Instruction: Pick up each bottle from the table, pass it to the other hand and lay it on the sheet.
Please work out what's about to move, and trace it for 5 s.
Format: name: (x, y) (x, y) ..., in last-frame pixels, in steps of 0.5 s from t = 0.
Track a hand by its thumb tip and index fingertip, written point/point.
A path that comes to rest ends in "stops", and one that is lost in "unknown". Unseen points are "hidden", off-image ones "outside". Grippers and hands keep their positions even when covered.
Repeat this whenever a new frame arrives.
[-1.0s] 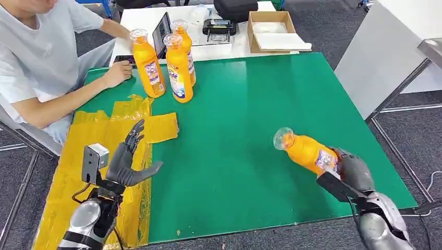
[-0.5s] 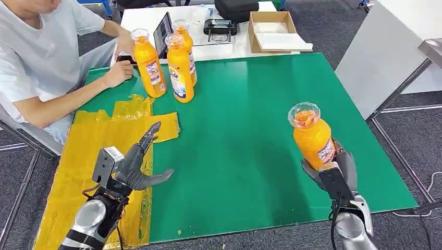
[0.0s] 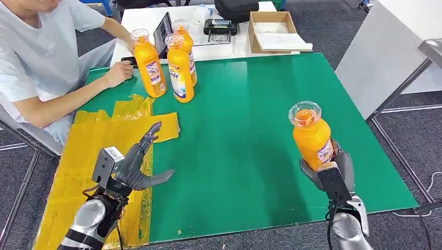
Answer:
orange detergent bottle: (312, 138) (311, 138) (240, 131) (234, 135) (217, 142) (209, 145) (209, 146) (209, 146) (210, 147) (210, 148) (200, 144)
left robot hand: (174, 171)/(162, 122) (174, 171)/(161, 122) (208, 173)/(202, 111) (210, 175)/(204, 112) (215, 170)/(209, 107) (217, 168)/(211, 105) (218, 168)/(211, 104) (219, 168)/(214, 108) (223, 167)/(220, 116) (228, 166)/(226, 124) (218, 163)/(215, 123)
right robot hand: (300, 160)/(330, 140) (300, 160)/(329, 140) (230, 153)/(258, 128) (226, 157)/(251, 130) (219, 165)/(231, 130) (215, 169)/(222, 130) (215, 169)/(221, 131) (215, 170)/(221, 131) (215, 172)/(221, 132) (216, 174)/(221, 133) (214, 174)/(225, 125)

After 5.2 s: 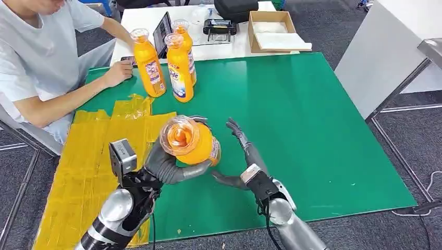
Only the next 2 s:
orange detergent bottle: (193, 142) (150, 122) (127, 137) (131, 143) (149, 140)
left robot hand: (211, 162)/(207, 119) (162, 137)/(151, 99) (136, 152)/(152, 127) (140, 156)/(156, 136) (149, 152)/(169, 132)
right robot hand: (212, 173)/(228, 120) (242, 167)/(262, 115) (267, 155)/(305, 106) (271, 151)/(311, 100) (269, 145)/(309, 95)

